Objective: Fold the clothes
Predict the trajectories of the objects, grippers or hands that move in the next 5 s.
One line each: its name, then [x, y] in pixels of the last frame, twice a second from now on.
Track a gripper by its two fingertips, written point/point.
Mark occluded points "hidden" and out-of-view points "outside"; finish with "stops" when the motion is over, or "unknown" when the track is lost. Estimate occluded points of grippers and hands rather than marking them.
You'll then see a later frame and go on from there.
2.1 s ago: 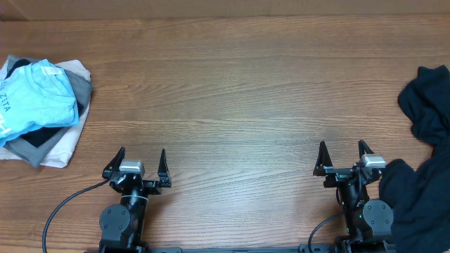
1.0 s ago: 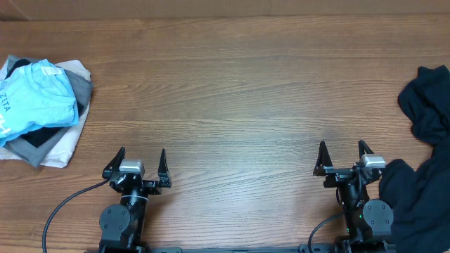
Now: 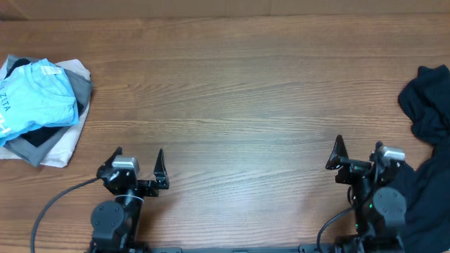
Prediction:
black t-shirt: [429, 176] [429, 176] [429, 176] [428, 175] [405, 166] [324, 140] [311, 138] [304, 136] [304, 136] [274, 112] [243, 95]
robot's left gripper: [122, 149]/[161, 150] [127, 134]/[165, 135] [129, 134]/[167, 135] [129, 134]/[167, 135] [129, 134]/[167, 135] [129, 130]/[167, 131] [136, 125]/[173, 126] [202, 141]/[227, 138] [231, 152]/[239, 149] [179, 58]/[183, 56] [191, 114]/[219, 101]
robot's right gripper: [339, 137]/[377, 143] [341, 126]/[377, 139] [372, 158]/[394, 179] [392, 182]/[394, 184] [348, 154]/[348, 154] [260, 108]/[264, 106] [321, 110]/[349, 127] [371, 126]/[395, 153] stops

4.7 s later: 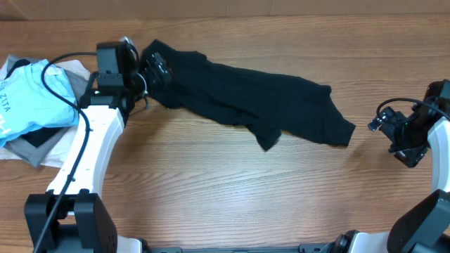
black t-shirt: [243, 95] [243, 95] [242, 96] [234, 106] [225, 117] [224, 119] [224, 118] [228, 115] [231, 115] stops
robot's left gripper: [146, 83]/[171, 66] [224, 126]/[250, 117] [252, 130]/[252, 130] [197, 150]/[197, 150] [192, 149]/[192, 149] [192, 149]/[192, 149] [192, 149]/[192, 149] [175, 162]/[175, 162] [169, 158]/[170, 158] stops
robot's right gripper: [369, 129]/[395, 154] [369, 129]/[395, 155] [369, 129]/[395, 155] [334, 143]/[359, 163] [284, 161]/[308, 167] [284, 157]/[306, 162] [295, 168]/[296, 168] [337, 77]/[346, 82] [335, 108]/[362, 125] [304, 134]/[323, 144] [329, 154]/[329, 154]

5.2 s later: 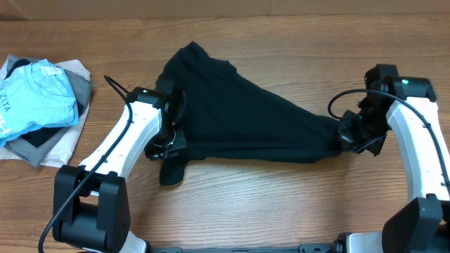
black t-shirt: [234, 116] [238, 112] [238, 112] [238, 112] [238, 112] [238, 112] [239, 112] [240, 112] [241, 112] [248, 110] [264, 115]
robot's left gripper: [170, 157]/[170, 157] [171, 155]/[172, 155] [172, 152]/[172, 152] [172, 152]/[172, 152] [172, 152]/[173, 152] [172, 152]/[173, 152] [172, 152]/[173, 152] [173, 151]/[173, 151] [173, 150]/[173, 150] [196, 127]/[196, 127] [218, 145]/[235, 143]
robot's right gripper: [341, 149]/[341, 149] [317, 99]/[339, 109] [308, 109]/[336, 124] [315, 102]/[335, 114] [315, 107]/[332, 118] [315, 113]/[325, 120] [321, 117]/[321, 118] [327, 109]/[327, 109] [331, 116]/[332, 116] [357, 113]/[357, 113] [391, 126]/[391, 126]

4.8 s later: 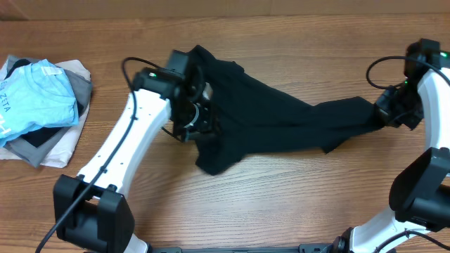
black t-shirt: [264, 115] [264, 115] [264, 115] [255, 110] [248, 107] [251, 107] [239, 112] [246, 116] [251, 116] stops
robot's left gripper: [206, 137]/[221, 133] [200, 141]/[215, 138] [190, 134]/[203, 129] [203, 143]/[203, 143] [162, 84]/[162, 84] [165, 94]/[165, 94] [152, 84]/[152, 84] [171, 63]/[174, 62] [186, 75]/[193, 72] [198, 105]/[206, 103] [196, 98]/[204, 96]

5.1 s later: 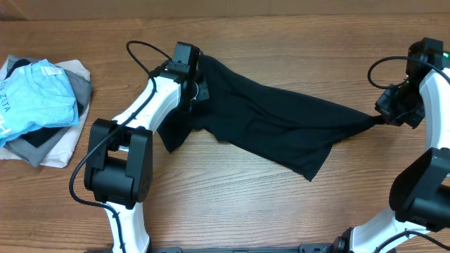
black t-shirt: [253, 115] [253, 115] [253, 115] [253, 115] [253, 115] [253, 115] [253, 115] [253, 115] [255, 103] [238, 83] [236, 98]
robot's left gripper: [194, 95]/[203, 93] [197, 100]/[205, 98] [202, 99]/[210, 97] [206, 105]/[215, 103] [205, 99]/[215, 97] [210, 100]/[218, 98] [208, 102]/[215, 100] [212, 101]/[212, 101] [173, 52]/[174, 52] [106, 36]/[106, 36] [86, 51]/[86, 51]
robot's right gripper: [387, 123]/[387, 123] [387, 123]/[387, 123] [387, 123]/[387, 123] [387, 123]/[387, 123] [387, 123]/[387, 123] [387, 123]/[387, 123] [387, 123]/[387, 123] [387, 123]/[387, 123] [391, 101]/[391, 101] [426, 61]/[426, 61] outside

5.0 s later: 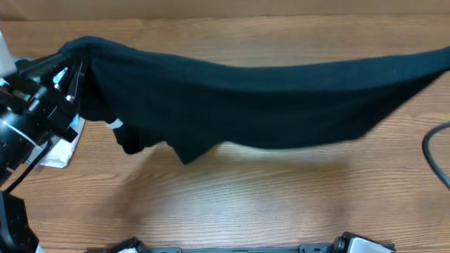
black t-shirt: [236, 98] [243, 98] [252, 77] [262, 56] [267, 97] [259, 104] [257, 98] [257, 93] [257, 91] stops
robot's left gripper: [86, 51]/[86, 51] [106, 14]/[107, 14] outside [171, 81]/[172, 81] [181, 154]/[181, 154] [160, 161]/[160, 161] [159, 139]/[159, 139] [163, 114]/[163, 114] [161, 100]/[162, 99] [168, 102]/[173, 100] [176, 120]/[187, 116]
robot's right gripper: outside [413, 26]/[413, 26] outside [381, 73]/[381, 73] [381, 150]/[381, 150] [386, 152]/[386, 152] [381, 141]/[381, 141] [375, 109]/[375, 109] [371, 98]/[371, 98] stops

